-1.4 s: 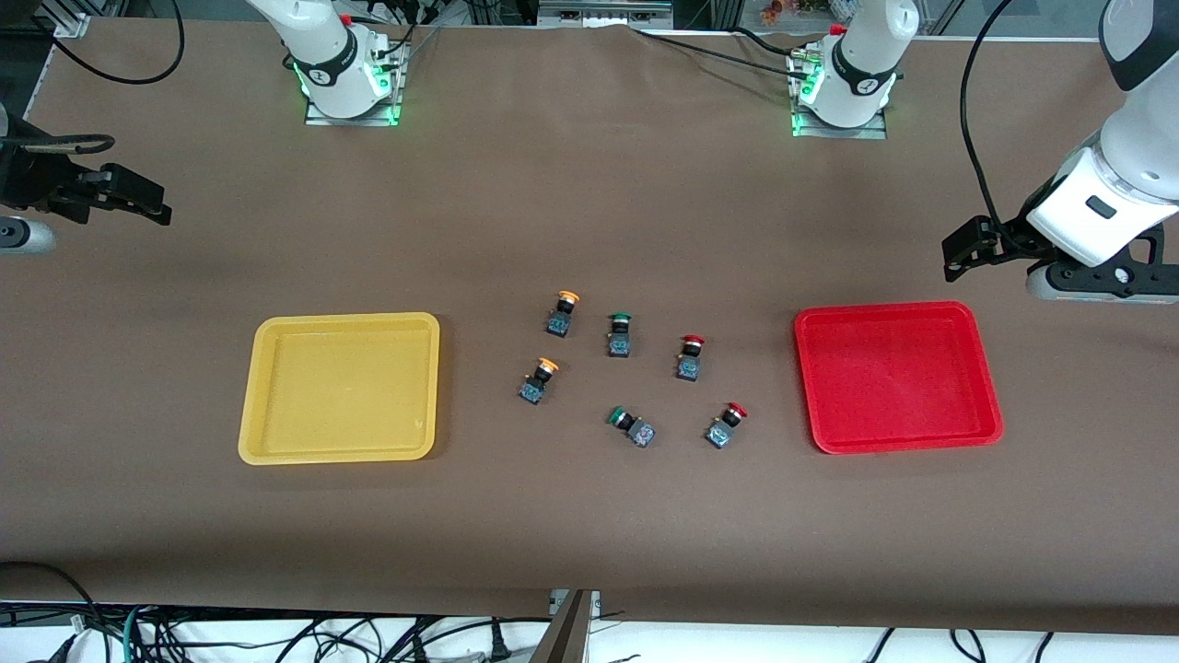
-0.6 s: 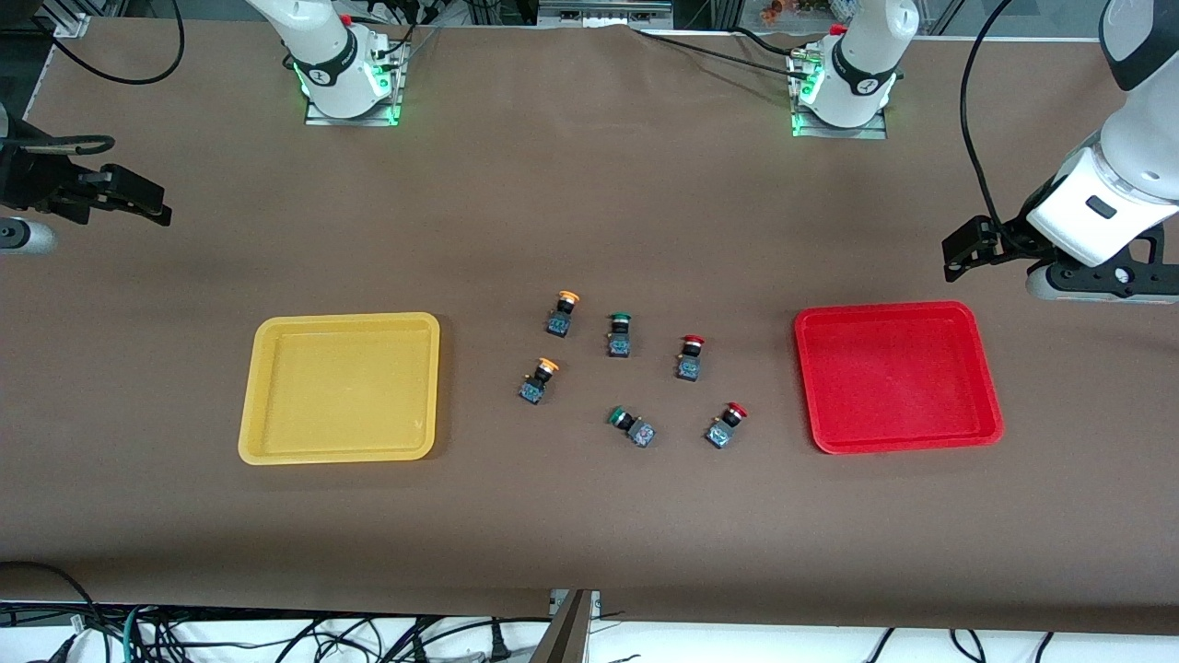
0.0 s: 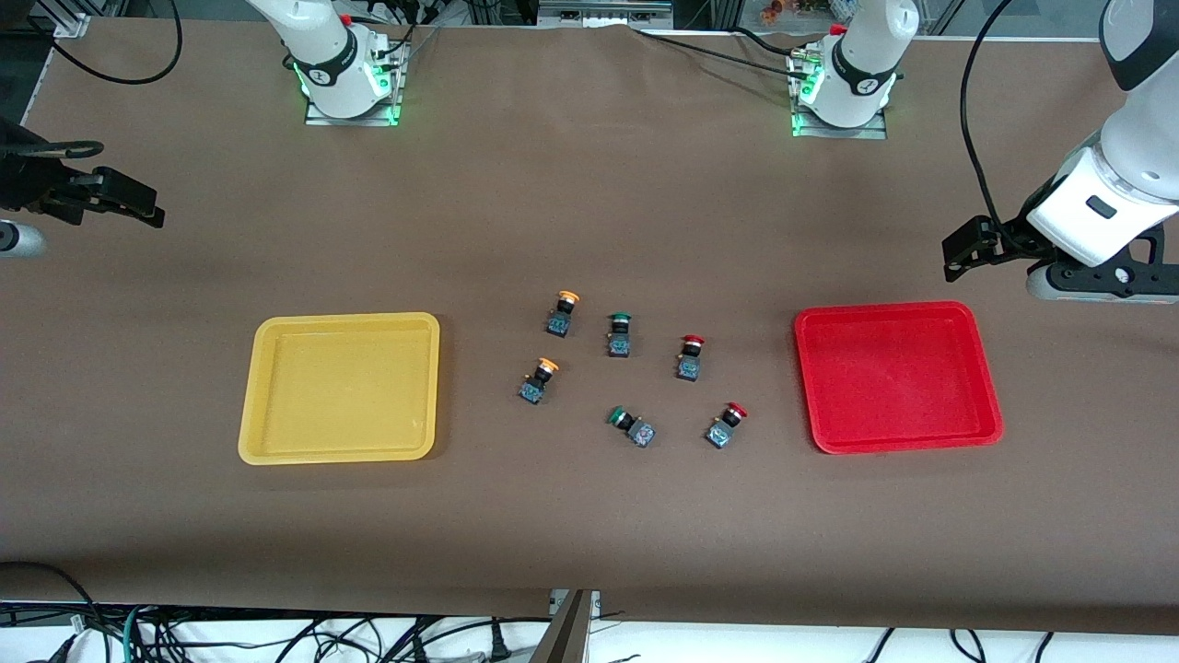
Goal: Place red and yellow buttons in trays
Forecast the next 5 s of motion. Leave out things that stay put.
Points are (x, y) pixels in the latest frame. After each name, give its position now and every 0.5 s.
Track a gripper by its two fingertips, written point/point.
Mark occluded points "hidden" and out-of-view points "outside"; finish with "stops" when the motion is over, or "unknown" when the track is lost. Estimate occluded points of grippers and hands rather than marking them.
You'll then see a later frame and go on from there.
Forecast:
yellow-capped push button: (538, 381) (538, 381) (538, 381) (538, 381) (538, 381) (538, 381) (538, 381) (538, 381) (516, 393) (382, 385) (322, 377)
robot's left gripper: (949, 274)/(1025, 277) (949, 274)/(1025, 277) (949, 274)/(1025, 277) (930, 276)/(1004, 281) (822, 344)/(883, 355) (737, 420)/(789, 435) (700, 418)/(747, 438) (699, 417)/(733, 433) (721, 427)/(741, 436) (803, 380)/(826, 388) (869, 371)/(888, 382)
robot's right gripper: (85, 219)/(159, 221) (121, 244)/(190, 245) (179, 295)/(242, 294) (304, 340)/(361, 346) (408, 349)/(458, 367) (487, 364)/(528, 386) (504, 369)/(546, 391) (509, 380)/(546, 397) (507, 399)/(526, 405) (375, 404)/(398, 407) (287, 391)/(310, 393)

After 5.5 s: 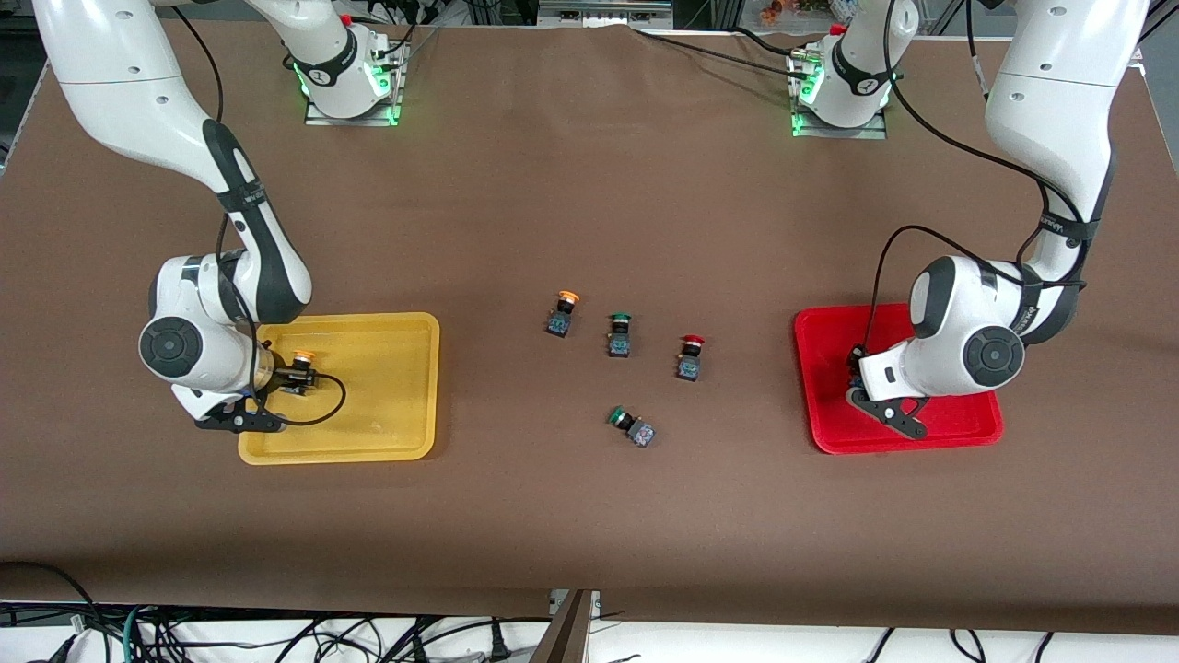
yellow-capped push button: (562, 313) (562, 313) (562, 313) (562, 313) (562, 317) (558, 321) (459, 355) (385, 370) stops
robot's left gripper: (854, 369)/(874, 381) (794, 359)/(843, 383) (678, 351)/(727, 362) (673, 361)/(719, 373) (669, 356)/(711, 368) (685, 364)/(705, 369) (766, 351)/(789, 356) (912, 376)/(935, 386) (910, 385)/(934, 398) (897, 368)/(949, 397) (895, 321)/(961, 351)
robot's right gripper: (277, 382)/(307, 384) (313, 372)/(364, 377) (473, 320)/(520, 334) (525, 300)/(570, 312) (535, 312)/(578, 323) (543, 328)/(563, 333) (450, 365)/(471, 369) (374, 381)/(395, 382) (350, 387)/(385, 388) (238, 351)/(298, 348) (143, 257)/(219, 258)

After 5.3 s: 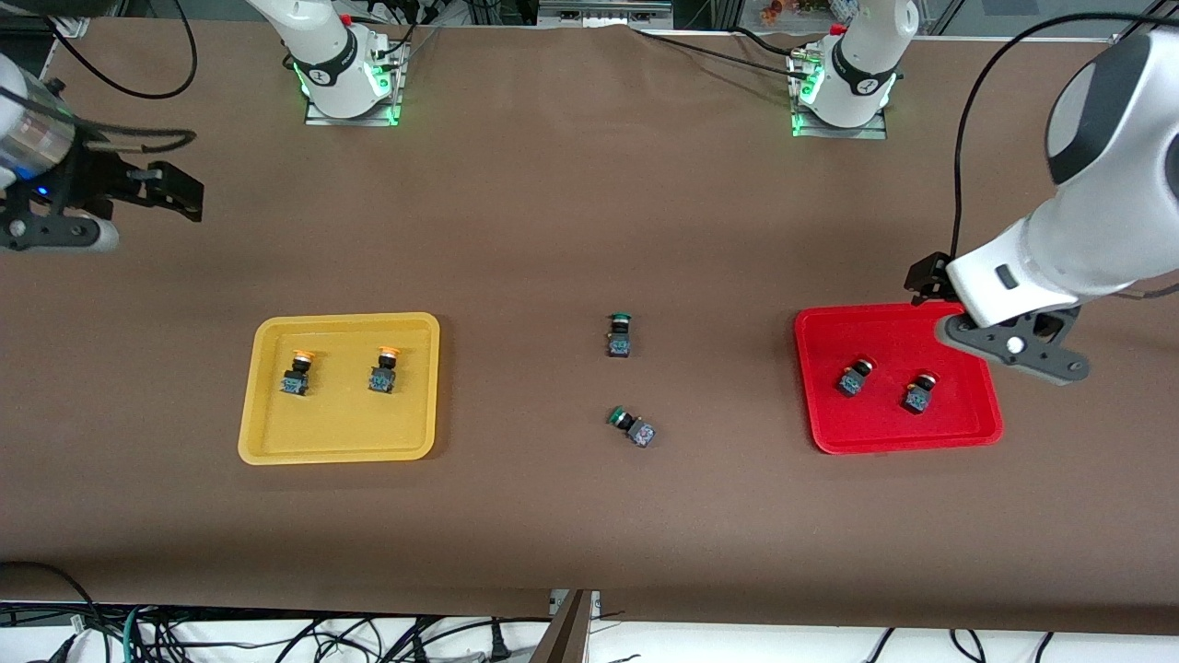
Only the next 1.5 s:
robot's left gripper: (918, 299)/(991, 324) (959, 260)/(1034, 267) (943, 243)/(1016, 250) (946, 246)/(1018, 252)
robot's right gripper: (115, 215)/(196, 216) (95, 197)/(173, 200) (105, 204)/(181, 207) (105, 204)/(181, 208)

